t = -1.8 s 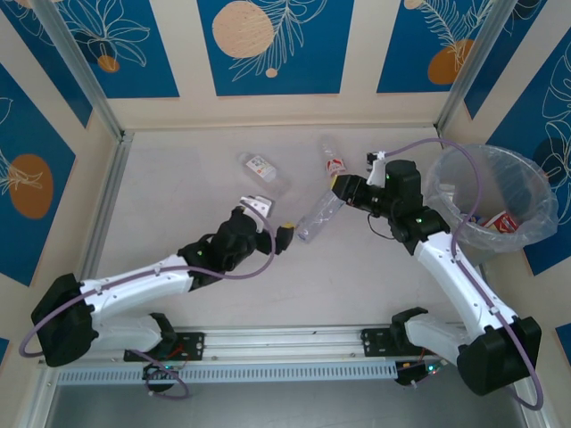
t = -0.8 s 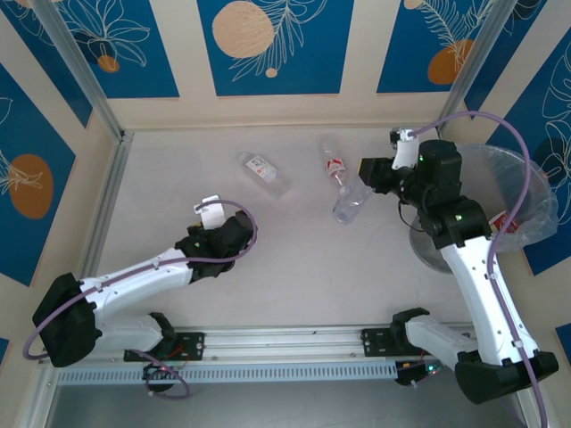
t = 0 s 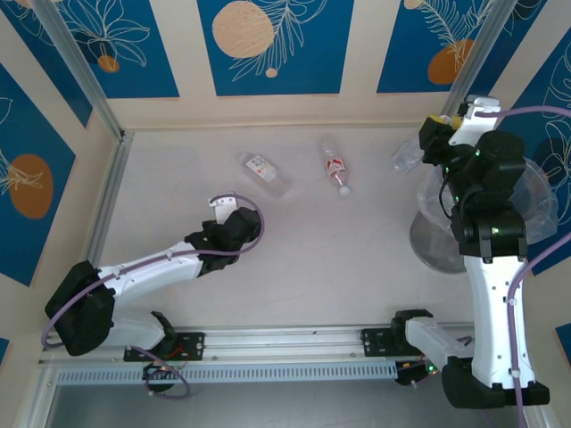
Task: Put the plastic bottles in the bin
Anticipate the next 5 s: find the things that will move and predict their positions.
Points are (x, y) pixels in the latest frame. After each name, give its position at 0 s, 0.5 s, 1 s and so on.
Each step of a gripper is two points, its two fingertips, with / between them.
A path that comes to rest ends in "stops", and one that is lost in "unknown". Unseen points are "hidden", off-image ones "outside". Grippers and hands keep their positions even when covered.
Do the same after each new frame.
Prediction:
clear plastic bottle: (423, 144) hidden hidden hidden hidden hidden hidden hidden hidden (467, 216) (467, 216)
robot's left gripper: (219, 220)/(251, 214) (225, 218)/(256, 212) (234, 214)/(265, 210) (252, 205)/(283, 206) (257, 205)/(287, 206) (258, 204)/(288, 205) (259, 205)/(289, 206) (258, 205)/(289, 204) (254, 203)/(284, 196) (251, 192)/(280, 182) (255, 185)/(281, 171)
robot's right gripper: (433, 117)/(446, 118) (494, 117)/(508, 121) (499, 139)/(512, 143) (495, 161)/(507, 165) (483, 174)/(494, 179) (468, 185)/(484, 192) (456, 176)/(484, 190) (444, 166)/(479, 186) (414, 161)/(449, 175) (365, 173)/(396, 176) (350, 180)/(380, 179)

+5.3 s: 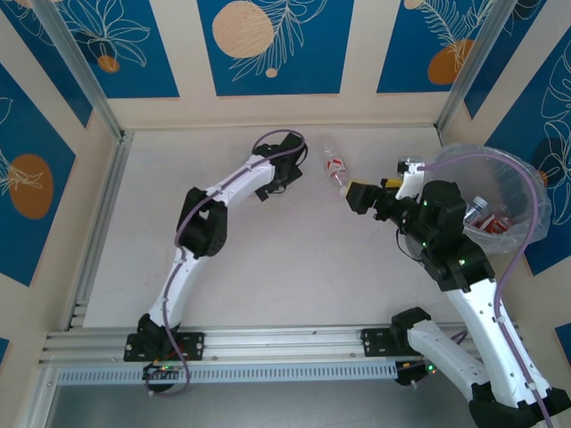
bottle with white label: (265, 174) (267, 173) (269, 173) hidden (274, 183) (284, 189) (286, 195) (297, 196) (306, 197) (309, 197) (314, 201)
robot's left gripper: (264, 192)/(288, 176) (263, 196)/(285, 184) (264, 197)/(281, 189) (265, 198)/(284, 195) (264, 208)/(283, 207) (273, 217)/(292, 218) (274, 223)/(293, 228) (283, 216)/(303, 227) (291, 221)/(309, 232) (292, 221)/(310, 233) (295, 223)/(313, 235)
robot's right gripper: (351, 182)/(382, 180) (353, 184)/(385, 183) (354, 184)/(386, 183) (353, 188)/(384, 187) (340, 200)/(370, 199) (335, 196)/(366, 197) (328, 189)/(357, 194) (327, 160)/(348, 170) (317, 161)/(333, 170) (312, 163)/(321, 166) (318, 165)/(325, 168)

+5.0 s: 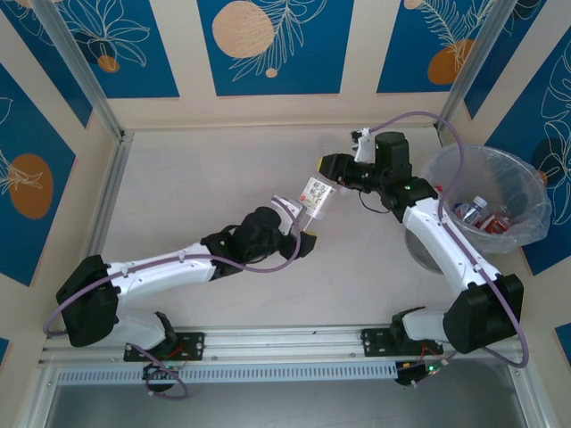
bottle with white label: (314, 201) (326, 198) (339, 194) (369, 183) (423, 165) hidden hidden (451, 191) hidden (447, 193) (447, 193)
robot's left gripper: (295, 223)/(313, 235) (288, 216)/(316, 232) (255, 213)/(286, 217) (250, 212)/(281, 209) (257, 210)/(286, 206) (262, 211)/(291, 208) (263, 210)/(292, 208) (266, 209)/(294, 206) (260, 210)/(289, 206) (238, 215)/(267, 208) (229, 219)/(258, 211)
robot's right gripper: (318, 165)/(325, 168) (330, 162)/(339, 163) (352, 158)/(362, 158) (375, 148)/(388, 147) (456, 136)/(474, 139) (515, 144)/(536, 152) (509, 161)/(527, 169) (476, 164)/(517, 177) (389, 143)/(430, 147) (324, 164)/(354, 162) (325, 178)/(351, 176)

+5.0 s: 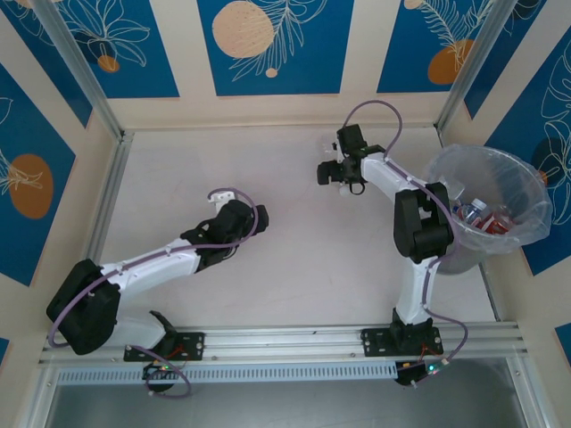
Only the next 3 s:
bottle with red label: (335, 165) (334, 164) (336, 141) (476, 119) (481, 155) (486, 191) (489, 213)
robot's left gripper: (229, 219)/(258, 211) (226, 223)/(256, 214) (218, 222)/(247, 212) (199, 215)/(229, 204) (168, 217)/(199, 204) (135, 231)/(167, 219) (155, 210)/(186, 206)
robot's right gripper: (325, 178)/(351, 176) (331, 189)/(349, 188) (340, 174)/(347, 174) (445, 168)/(455, 171) (461, 193)/(489, 207) (362, 186)/(397, 183) (352, 213)/(379, 209)

